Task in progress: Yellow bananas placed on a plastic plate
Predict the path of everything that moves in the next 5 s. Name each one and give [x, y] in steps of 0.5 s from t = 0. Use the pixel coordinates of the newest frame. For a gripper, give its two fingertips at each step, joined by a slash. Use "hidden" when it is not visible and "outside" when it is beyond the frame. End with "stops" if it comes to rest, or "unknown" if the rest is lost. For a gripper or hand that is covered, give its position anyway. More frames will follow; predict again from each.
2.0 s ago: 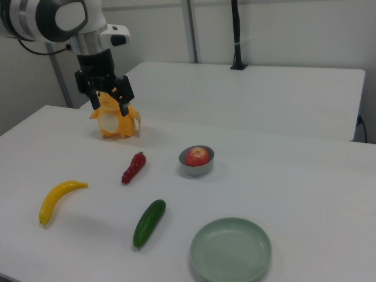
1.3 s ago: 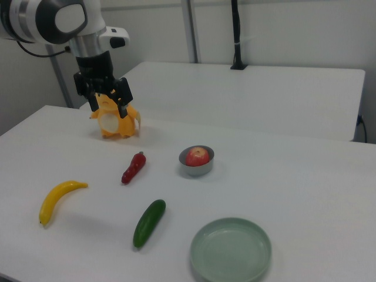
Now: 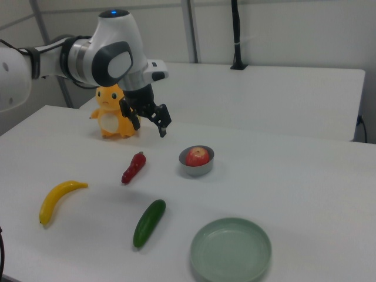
gripper: [163, 136]/[139, 130] [162, 148]/[138, 142] [144, 151]/[119, 146] [103, 161]/[77, 158] [71, 181]/[43, 179] [62, 193]/[36, 191] [61, 199]/[35, 197] [60, 203]/[38, 201] [55, 206]/[44, 205] [54, 206]/[45, 205] [54, 201]/[46, 200]

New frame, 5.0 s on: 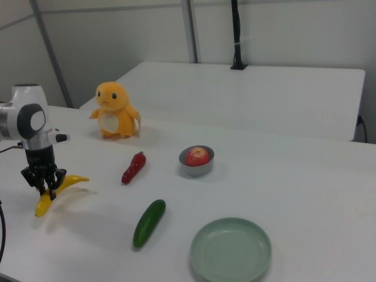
yellow banana: [55, 190] [62, 166] [69, 141] [110, 151] [151, 161] [190, 175] [213, 205] [229, 226] [230, 227] stops
gripper: [53, 199]/[45, 199] [55, 172]/[47, 171] [66, 150]/[57, 148] [104, 147]/[94, 146] [149, 160]/[138, 158] [189, 186]/[178, 184] [218, 220]/[208, 218] [230, 241]/[217, 238] [238, 242]/[210, 235] [234, 218]/[202, 209] [179, 143]/[151, 132]

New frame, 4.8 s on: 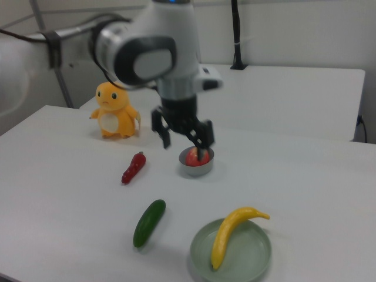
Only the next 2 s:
gripper: [200, 159]/[169, 149] [146, 121]/[121, 109] [118, 113]/[91, 106] [124, 111]/[97, 105] [127, 112]/[99, 107]

